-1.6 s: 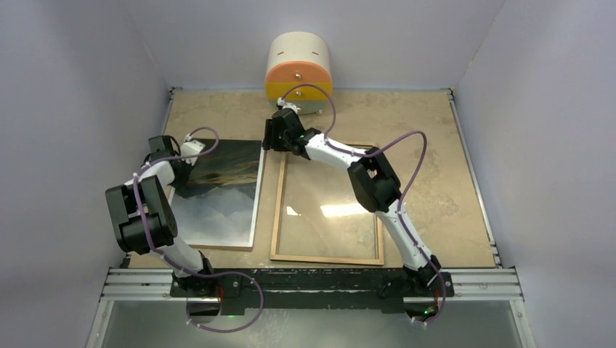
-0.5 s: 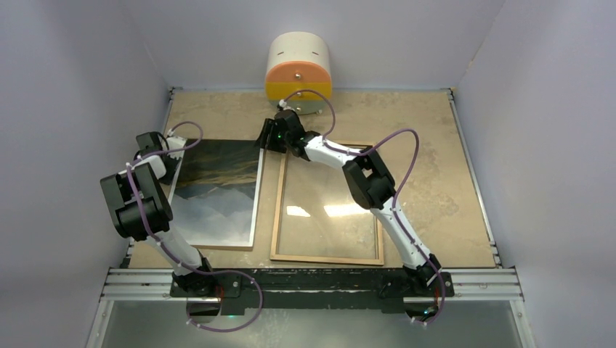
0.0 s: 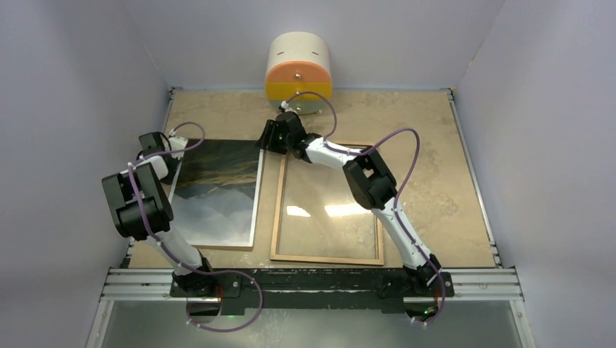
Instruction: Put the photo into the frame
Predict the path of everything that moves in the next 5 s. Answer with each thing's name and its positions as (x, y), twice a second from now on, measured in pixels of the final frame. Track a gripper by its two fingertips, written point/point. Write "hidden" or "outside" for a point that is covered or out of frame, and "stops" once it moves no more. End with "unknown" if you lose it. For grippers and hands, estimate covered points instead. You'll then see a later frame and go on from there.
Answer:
landscape photo with white back: (218, 192) (218, 192) (218, 192) (218, 192) (218, 192) (218, 192) (222, 190) (222, 192) (306, 147) (387, 125) (400, 169)
robot's left gripper: (157, 176)/(166, 180) (158, 177)/(166, 180) (158, 176)/(167, 180) (162, 174)/(170, 178) (166, 172)/(174, 176) (167, 172)/(175, 176) (175, 169)/(182, 173) (172, 168)/(182, 173) (159, 167)/(184, 178) (166, 171)/(190, 181) (167, 172)/(191, 182)
robot's right gripper: (258, 145)/(268, 147) (258, 144)/(269, 146) (259, 145)/(268, 147) (256, 142)/(265, 144) (256, 143)/(265, 145) (255, 145)/(264, 148) (254, 147)/(262, 149) (259, 154)/(259, 154) (287, 102)/(287, 102) (432, 66)/(432, 66) (350, 157)/(350, 157)

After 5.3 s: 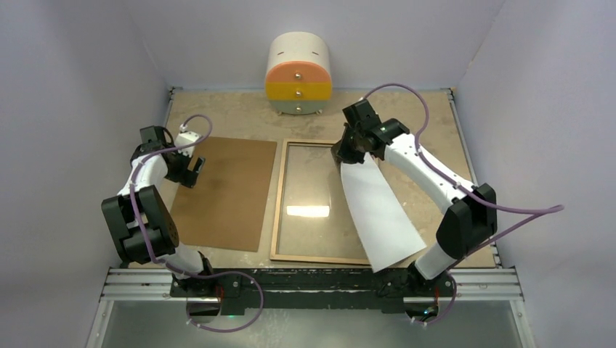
landscape photo with white back: (374, 209) (355, 206) (336, 203) (328, 201) stops
robot's left gripper: (171, 172)/(195, 183) (171, 175)/(195, 185) (170, 176)/(193, 187) (169, 175)/(193, 186) (168, 175)/(192, 186) (168, 175)/(192, 186) (167, 175)/(192, 187) (163, 176)/(189, 188) (148, 179)/(173, 187) (150, 177)/(174, 184) (160, 176)/(183, 184)
robot's right gripper: (337, 159)/(337, 159) (321, 156)/(321, 156) (318, 145)/(318, 145) (319, 143)/(319, 143) (318, 147)/(318, 147) (313, 149)/(320, 151) (299, 148)/(325, 152) (286, 150)/(311, 155) (238, 179)/(263, 182) (249, 184)/(273, 188) (247, 182)/(270, 189)

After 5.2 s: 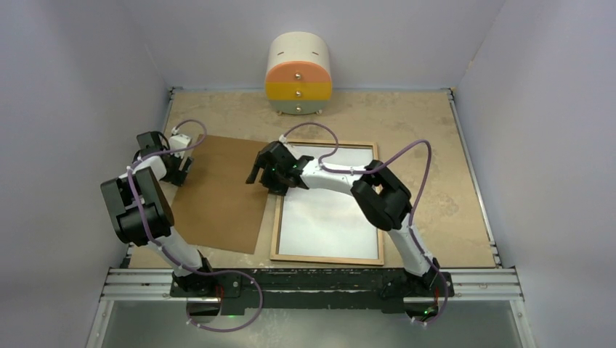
brown backing board: (224, 193) (217, 184) (221, 183) (226, 176) (243, 136) (247, 116) (224, 130) (220, 134) (225, 142) (229, 147) (244, 148)
robot's left gripper: (163, 175)/(184, 184) (164, 169)/(181, 179) (171, 170)/(189, 180) (181, 165)/(201, 179) (179, 111)/(199, 143) (200, 135)/(209, 173) (203, 143)/(207, 161) (201, 142)/(201, 144) (208, 149)/(208, 151) (211, 150)/(211, 152) (202, 111)/(212, 143)
robot's right gripper: (247, 182)/(267, 191) (225, 162)/(239, 172) (229, 174)/(237, 180) (244, 180)/(244, 180) (268, 121)/(268, 121) (280, 113)/(280, 113) (261, 126)/(261, 126) (275, 130)/(289, 145) (300, 159)/(311, 132) (265, 175)/(267, 144) (261, 149)/(261, 149)

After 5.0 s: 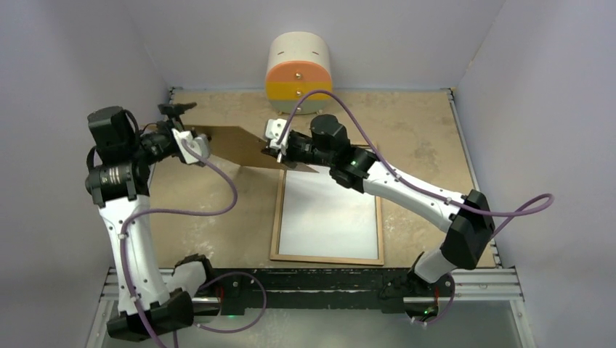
brown backing board: (245, 148) (270, 121) (298, 168) (304, 177) (298, 151) (296, 142) (292, 141) (292, 141) (299, 146) (314, 155) (322, 171)
robot's left gripper: (197, 104)/(211, 136) (120, 32)/(165, 51) (164, 105)/(196, 116) (222, 137)/(239, 162) (290, 165)/(285, 204) (293, 182)/(282, 221) (286, 179)/(277, 216) (282, 175)/(275, 212) (278, 179)/(272, 216) (274, 187)/(267, 225) (269, 185)/(267, 221)
robot's right gripper: (262, 149)/(262, 149) (280, 110)/(280, 110) (316, 139)/(316, 139) (333, 161)/(333, 161) (338, 134)/(338, 134) (329, 126)/(329, 126) (327, 125)/(327, 125) (328, 126)/(328, 126) (334, 134)/(334, 134) (345, 138)/(345, 138) (353, 155)/(353, 155)

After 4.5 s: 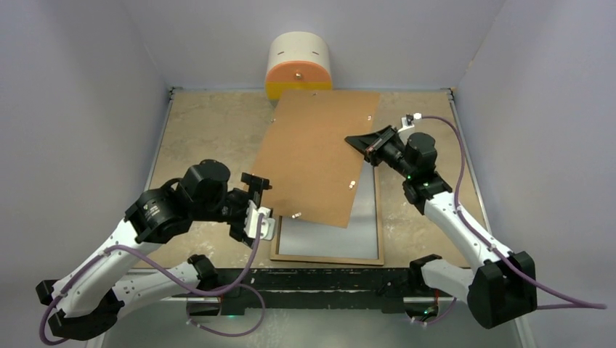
brown backing board: (315, 156) (323, 173) (330, 190) (332, 195) stops
robot's left gripper: (273, 188)/(266, 226) (266, 182)/(267, 218) (241, 158)/(254, 183) (244, 164)/(257, 188) (246, 167)/(260, 189) (248, 170)/(261, 192) (250, 177)/(262, 199) (250, 178)/(262, 200) (252, 179)/(263, 201) (256, 184)/(267, 206) (266, 187)/(275, 211)
robot's right gripper: (347, 138)/(347, 138) (353, 156)/(353, 156) (357, 167)/(357, 167) (358, 172)/(358, 172) (357, 171)/(357, 171) (358, 175)/(358, 175) (357, 175)/(357, 175) (361, 171)/(361, 171) (360, 175)/(360, 175) stops

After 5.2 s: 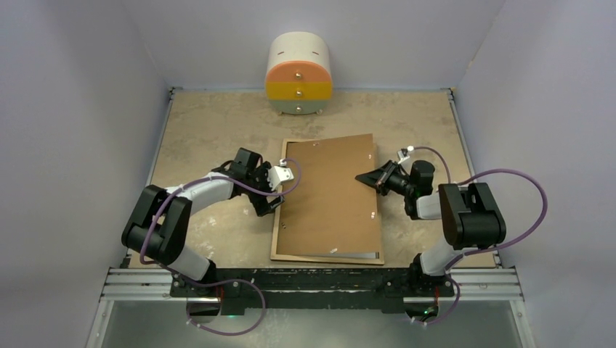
robot's left gripper: (266, 187)/(275, 211) (260, 183)/(270, 207) (258, 184)/(268, 208) (256, 183)/(267, 207) (258, 183)/(269, 206) (265, 194)/(274, 211) (268, 199)/(275, 212) stops
robot's right gripper: (355, 177)/(355, 177) (347, 176)/(356, 182) (341, 177)/(362, 184) (347, 181)/(372, 185) (342, 164)/(365, 169) (317, 198)/(333, 199) (292, 221)/(305, 219) (278, 225)/(288, 222) (273, 228)/(283, 225) stops

